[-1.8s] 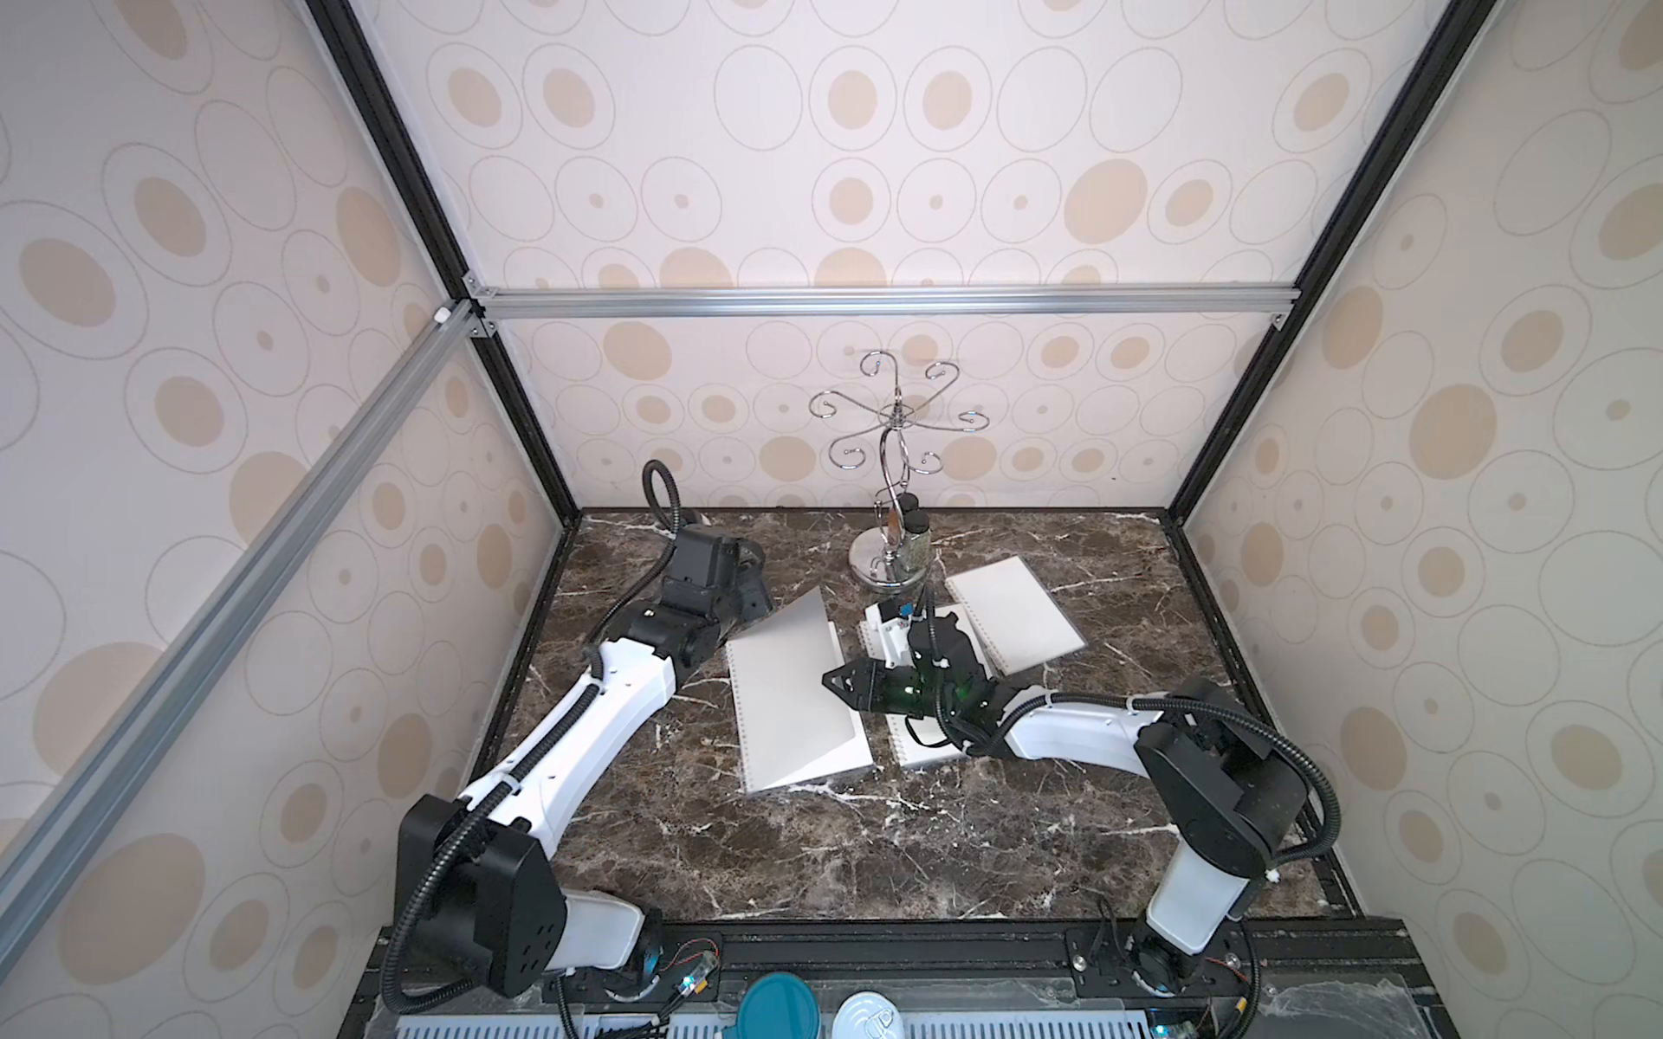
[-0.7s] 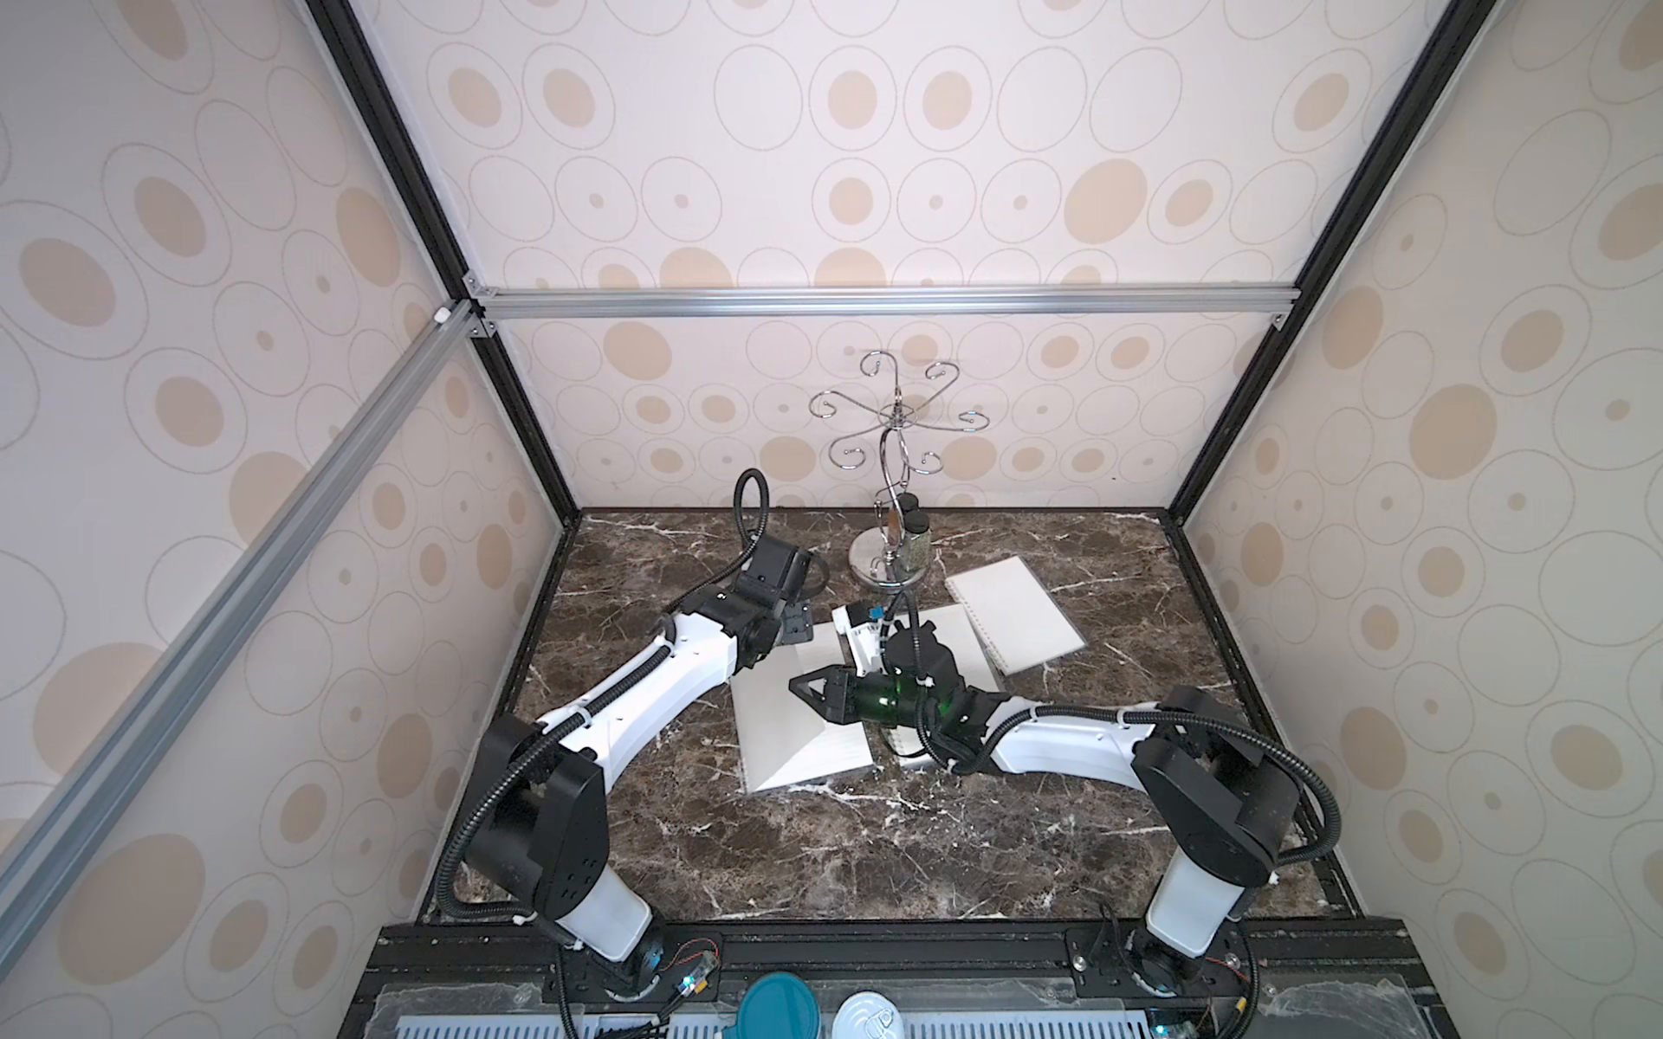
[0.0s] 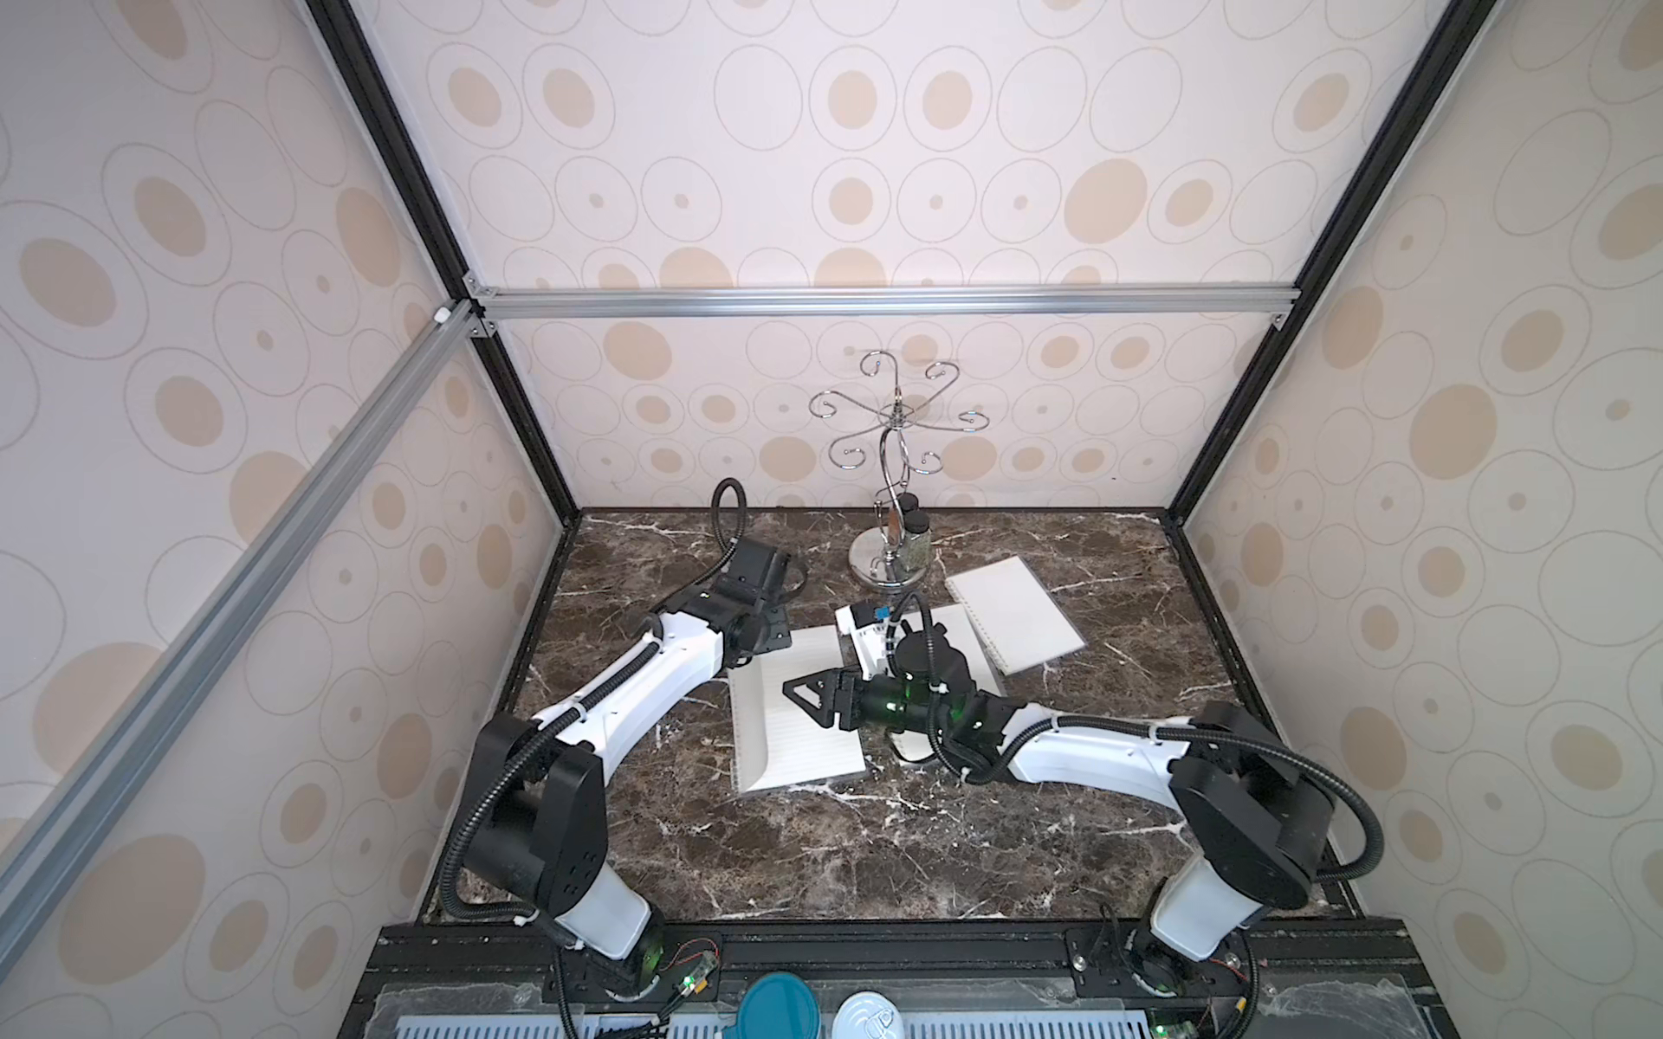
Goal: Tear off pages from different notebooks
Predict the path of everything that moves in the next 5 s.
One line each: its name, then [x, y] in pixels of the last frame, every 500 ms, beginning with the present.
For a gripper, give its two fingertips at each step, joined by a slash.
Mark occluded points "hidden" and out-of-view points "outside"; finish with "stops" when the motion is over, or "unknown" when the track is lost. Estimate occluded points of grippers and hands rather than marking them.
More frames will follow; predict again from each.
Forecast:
large white spiral notebook with translucent cover: [793, 707] [778, 719] [770, 746] [784, 746] [777, 741] [774, 738] [774, 738] [779, 741] [776, 745] [766, 746] [764, 753]
robot's left gripper: [754, 631]/[756, 630] [737, 648]/[739, 647] [731, 673]/[733, 673] [758, 671]/[760, 671] [718, 687]/[720, 687] [700, 692]/[702, 691] [721, 692]/[722, 691] [722, 669]/[723, 668] [704, 670]/[706, 669] [664, 680]/[666, 680] [671, 684]/[673, 684]
robot's right gripper: [783, 684]/[805, 678] [849, 655]/[878, 649] [852, 652]/[886, 650] [861, 681]/[893, 679] [858, 678]/[889, 677] [833, 678]/[865, 674] [826, 696]/[845, 697] [831, 701]/[851, 703] [827, 705]/[849, 704] [822, 700]/[844, 696] [806, 727]/[836, 717]

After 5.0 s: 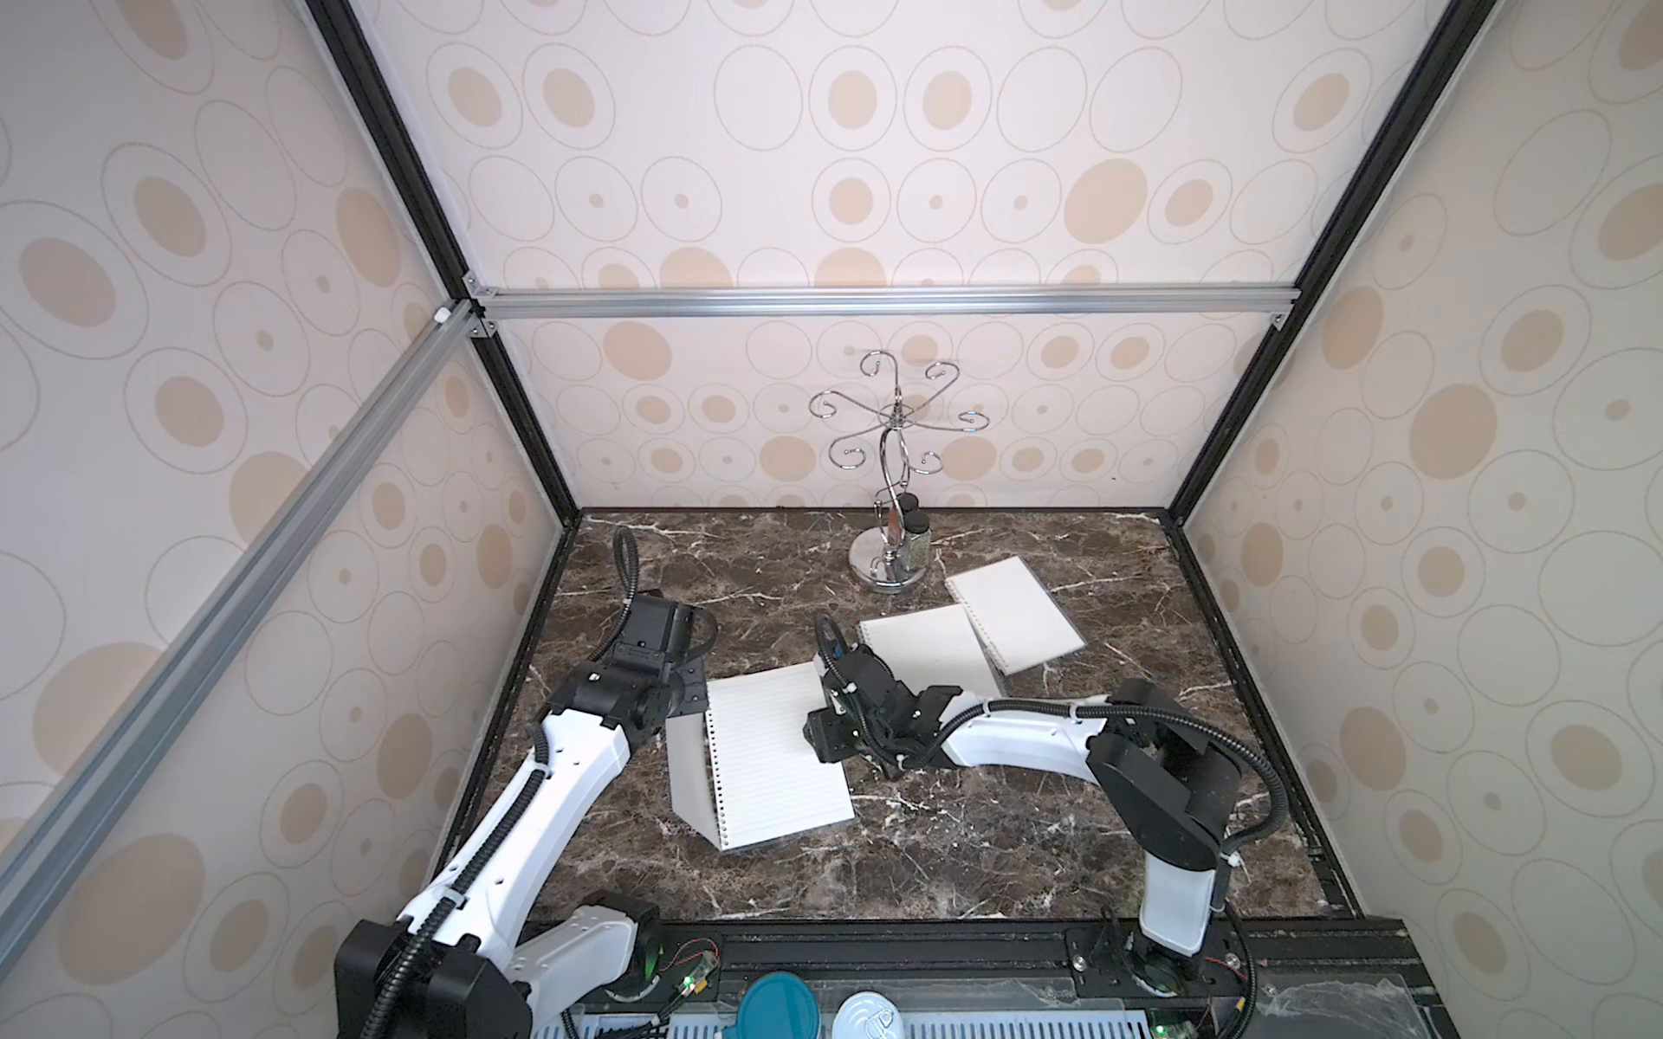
large white spiral notebook with translucent cover: [764, 753] [763, 754] [762, 756] [759, 756] [759, 756] [759, 756] [756, 756] [753, 756] [740, 756] [758, 750] [795, 732]
robot's left gripper: [671, 684]/[673, 684] [670, 684]/[672, 684] [670, 684]/[672, 684] [671, 684]/[673, 684] [671, 684]/[673, 684] [671, 684]/[672, 684] [670, 684]/[672, 684] [670, 683]/[672, 683] [669, 683]/[671, 682] [725, 678]/[727, 678] [753, 654]/[755, 653]
robot's right gripper: [805, 728]/[835, 718] [796, 748]/[832, 735] [804, 751]/[829, 740] [804, 746]/[824, 737] [792, 741]/[824, 728] [777, 750]/[819, 731] [787, 757]/[834, 732] [760, 765]/[811, 736] [755, 758]/[797, 735] [818, 738]/[864, 718] [840, 722]/[887, 706]

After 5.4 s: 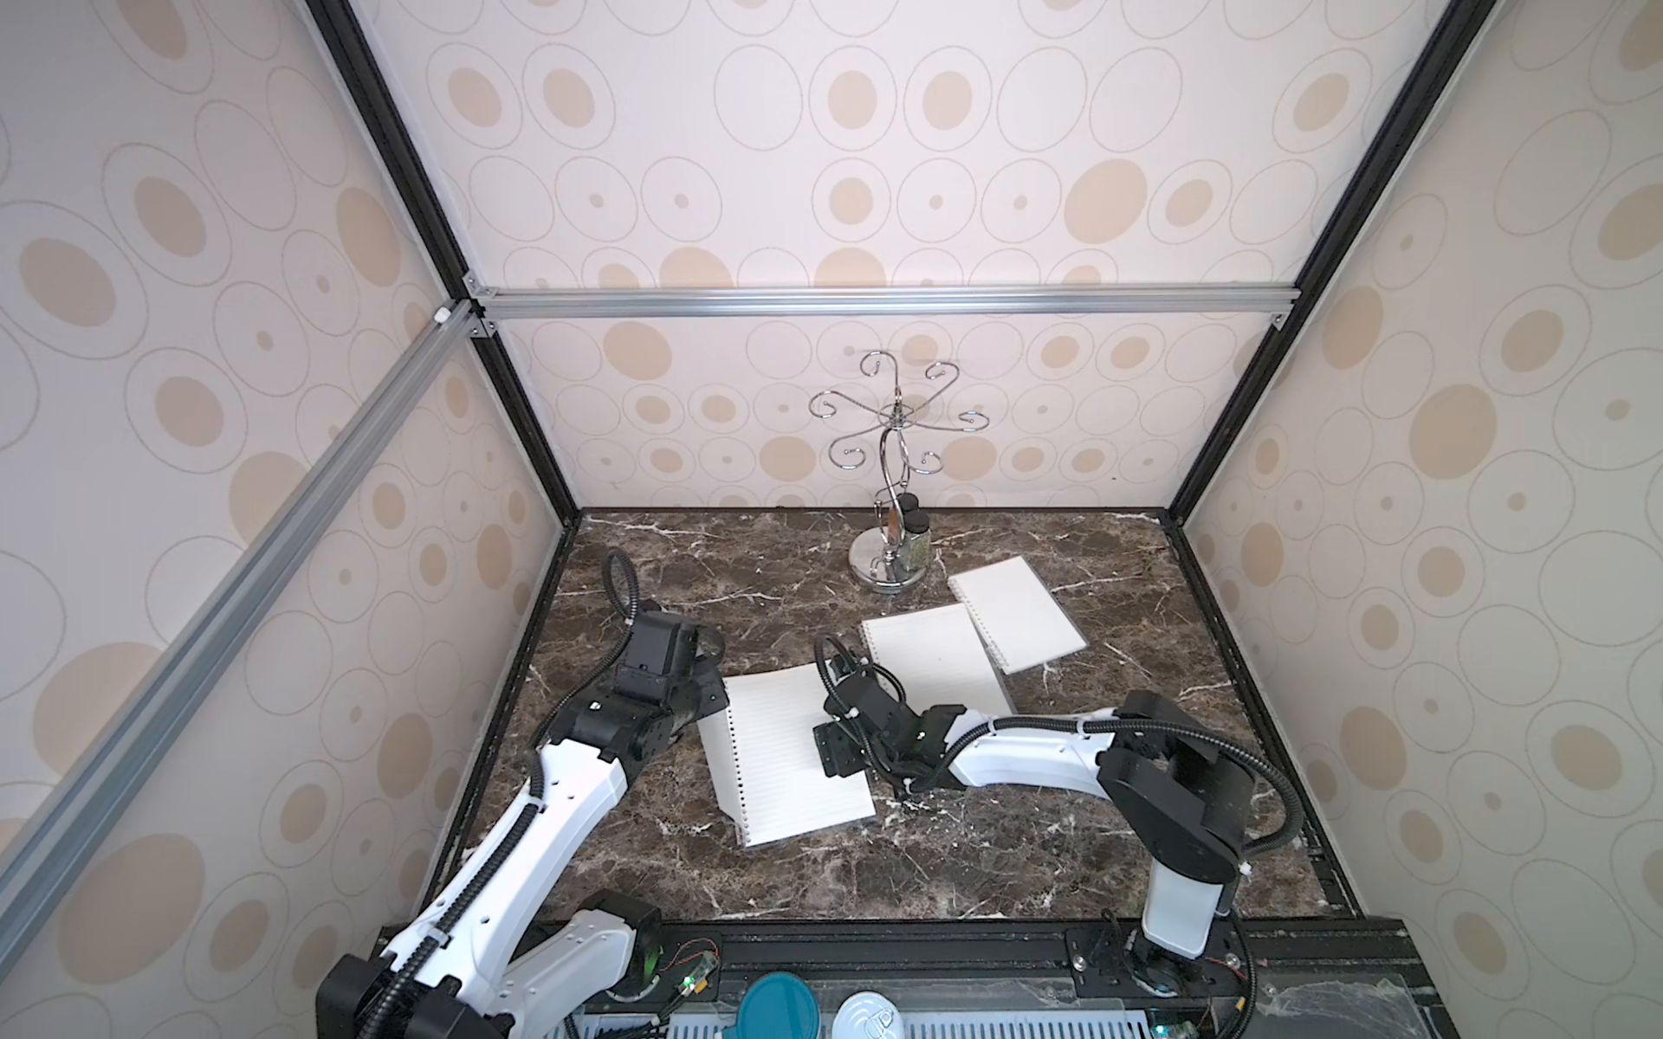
large white spiral notebook with translucent cover: [785, 751] [782, 753] [772, 755] [760, 758] [763, 755] [782, 740] [769, 725] [761, 714] [730, 709] [719, 719] [710, 724]
robot's left gripper: [699, 683]/[701, 683] [692, 686]/[694, 686] [701, 686]/[702, 686] [703, 687]/[705, 687] [731, 689]/[733, 689] [764, 651]/[766, 651] [689, 659]/[691, 658] [663, 663]/[664, 663] [585, 686]/[623, 661] [526, 659]/[571, 621] [648, 733]/[684, 708]
robot's right gripper: [816, 736]/[861, 720] [798, 748]/[842, 729] [794, 737]/[824, 725] [775, 743]/[802, 732] [795, 760]/[825, 748] [868, 729]/[901, 723] [854, 738]/[889, 732] [839, 735]/[877, 729] [835, 736]/[873, 729] [806, 708]/[846, 698] [800, 702]/[839, 692]

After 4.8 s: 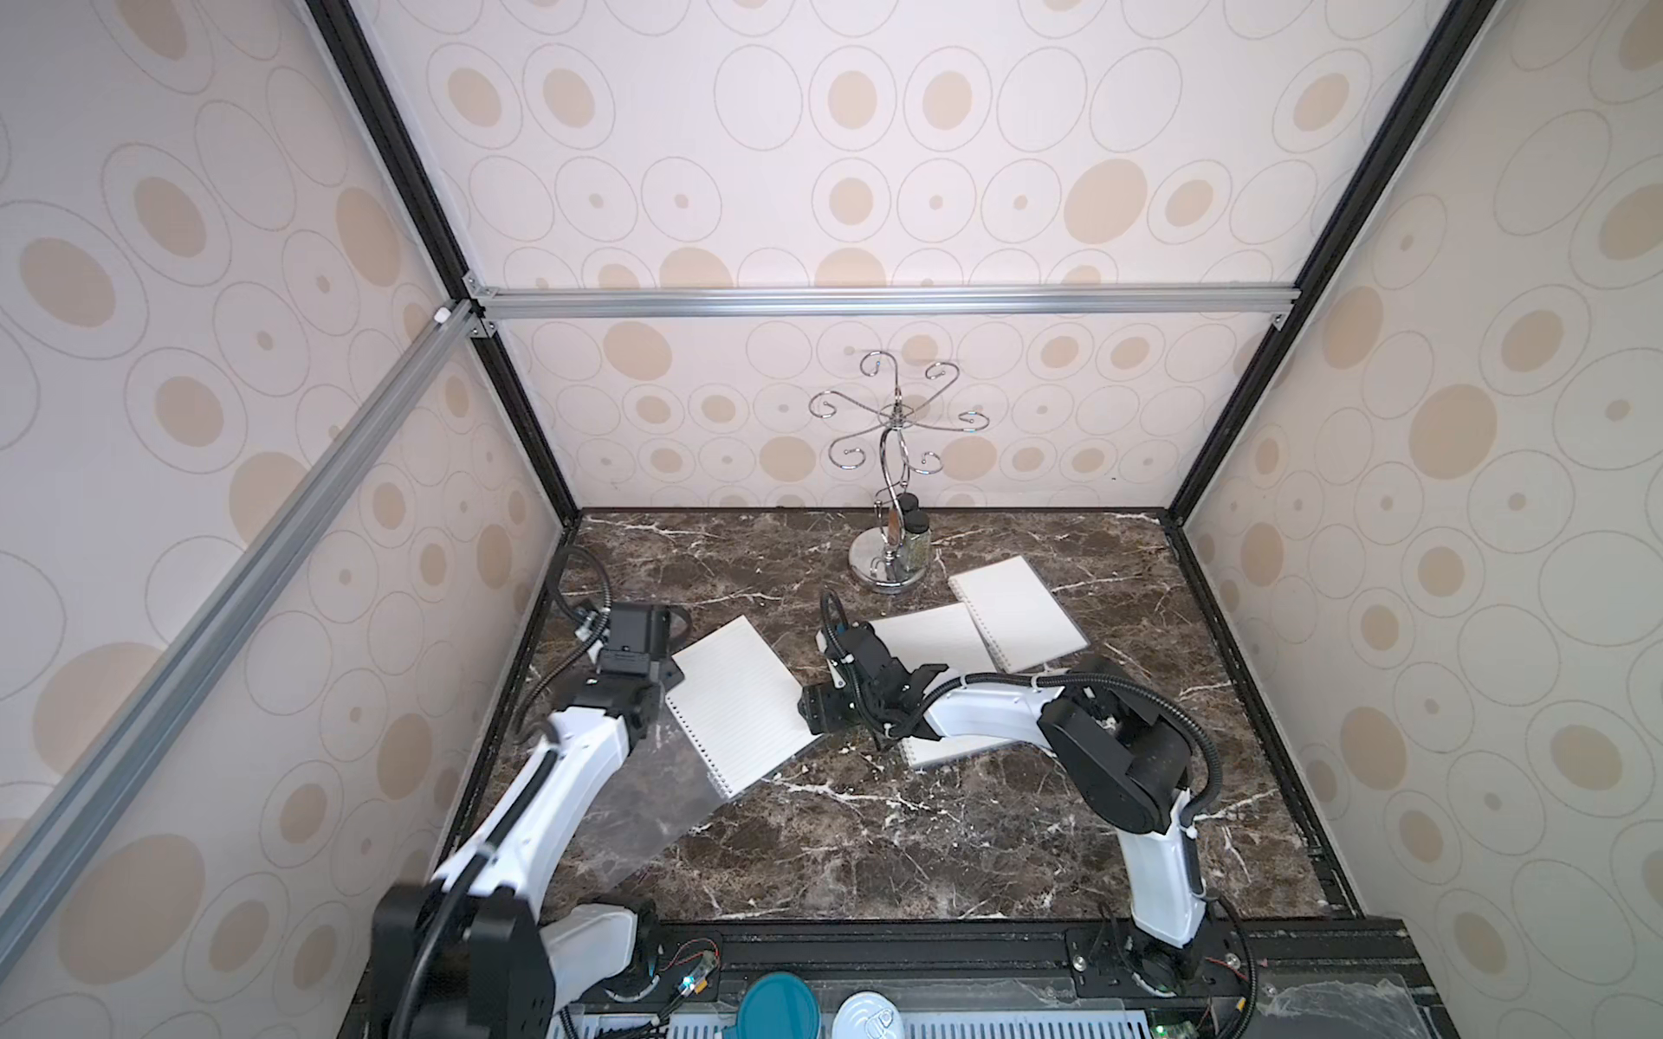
large white spiral notebook with translucent cover: [712, 725] [708, 723] [747, 708] [769, 716] [790, 725] [782, 726] [775, 727] [779, 727] stops
robot's left gripper: [618, 688]/[654, 663] [674, 718]/[705, 694] [743, 692]/[771, 676] [771, 712]/[802, 699] [770, 717]/[801, 704] [755, 701]/[786, 687] [752, 705]/[781, 693] [764, 719]/[794, 707] stops
robot's right gripper: [802, 702]/[841, 692] [789, 708]/[825, 699] [829, 729]/[865, 722] [870, 693]/[910, 686] [858, 707]/[896, 700] [838, 717]/[875, 711] [812, 727]/[848, 719] [837, 717]/[875, 708] [842, 717]/[880, 708] [801, 727]/[834, 720] [797, 736]/[829, 730]

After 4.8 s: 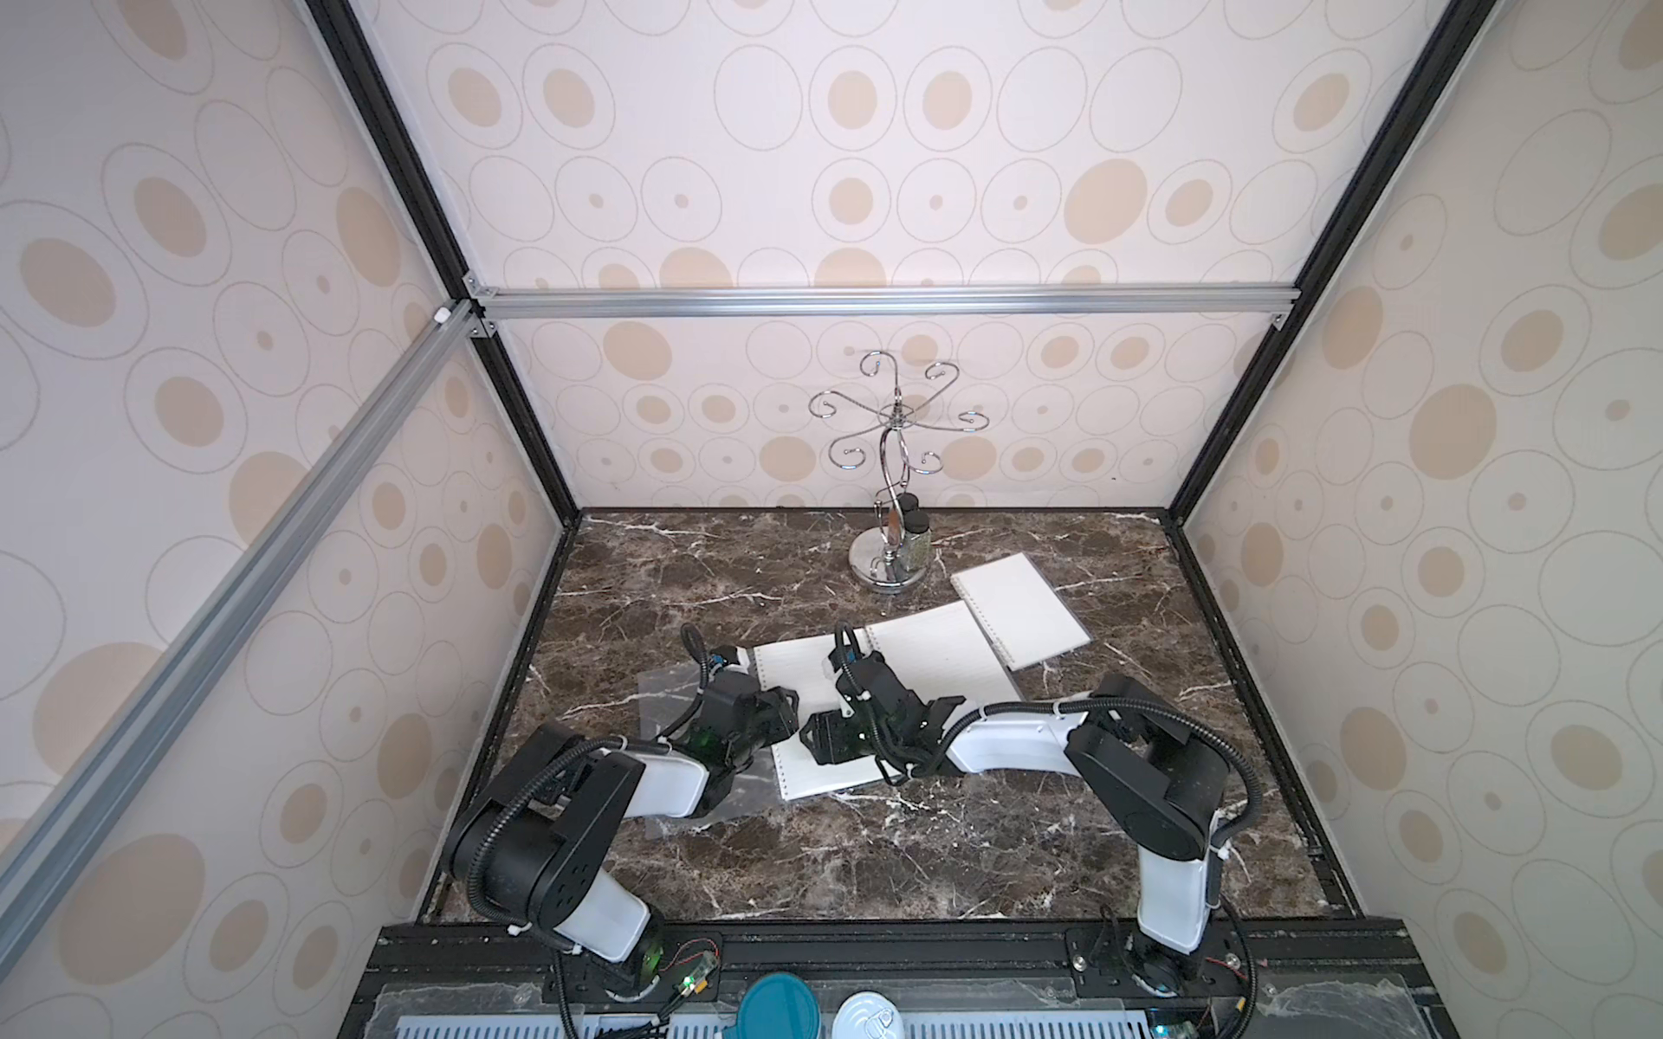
robot's left gripper: [770, 711]/[799, 700] [772, 713]/[797, 703] [781, 715]/[782, 714] [780, 719]/[781, 719] [777, 720]/[779, 720] [736, 724]/[759, 714] [711, 736]/[731, 725] stops
robot's right gripper: [801, 733]/[834, 726] [794, 746]/[811, 743] [804, 729]/[826, 723] [867, 712]/[894, 708] [870, 706]/[905, 702] [864, 707]/[896, 703] [872, 709]/[891, 706] [865, 704]/[884, 701] [867, 713]/[875, 712] stops

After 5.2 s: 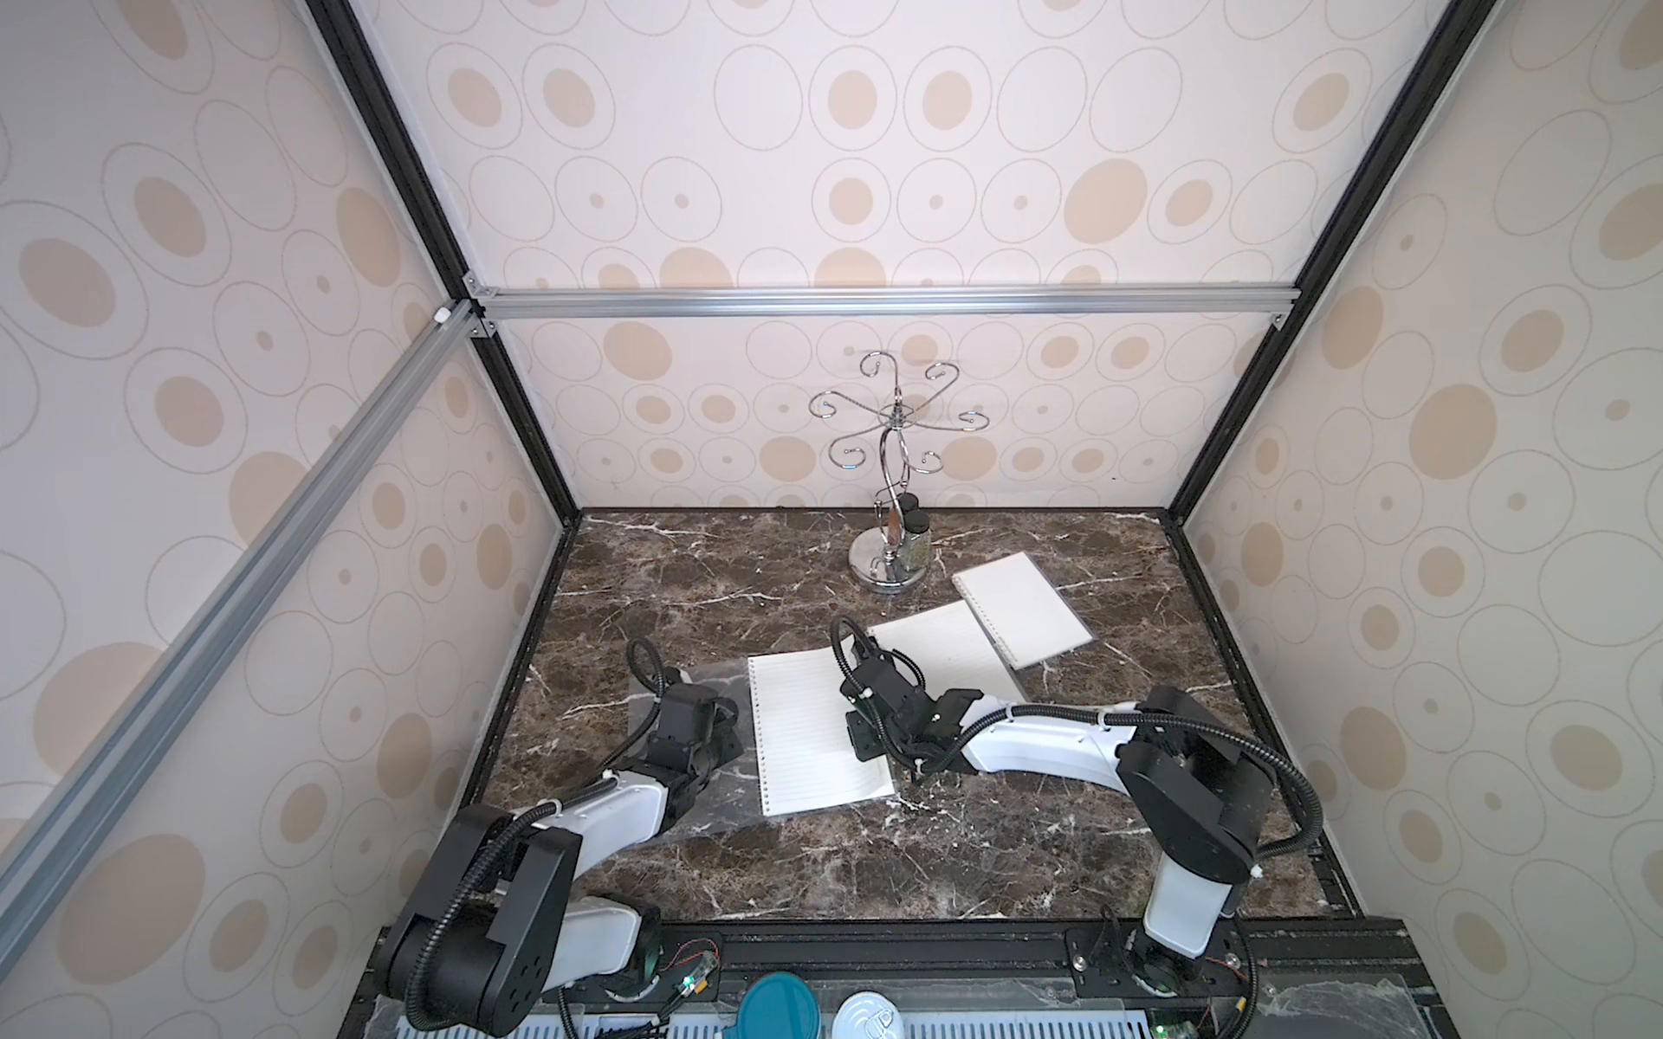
robot's right gripper: [863, 715]/[864, 714] [859, 716]/[859, 716] [842, 712]/[845, 710] [823, 716]/[836, 711] [844, 719]/[872, 710] [819, 738]/[869, 718] [811, 743]/[868, 717] [800, 739]/[853, 716] [807, 724]/[820, 718] [801, 738]/[854, 714] [797, 733]/[830, 719]

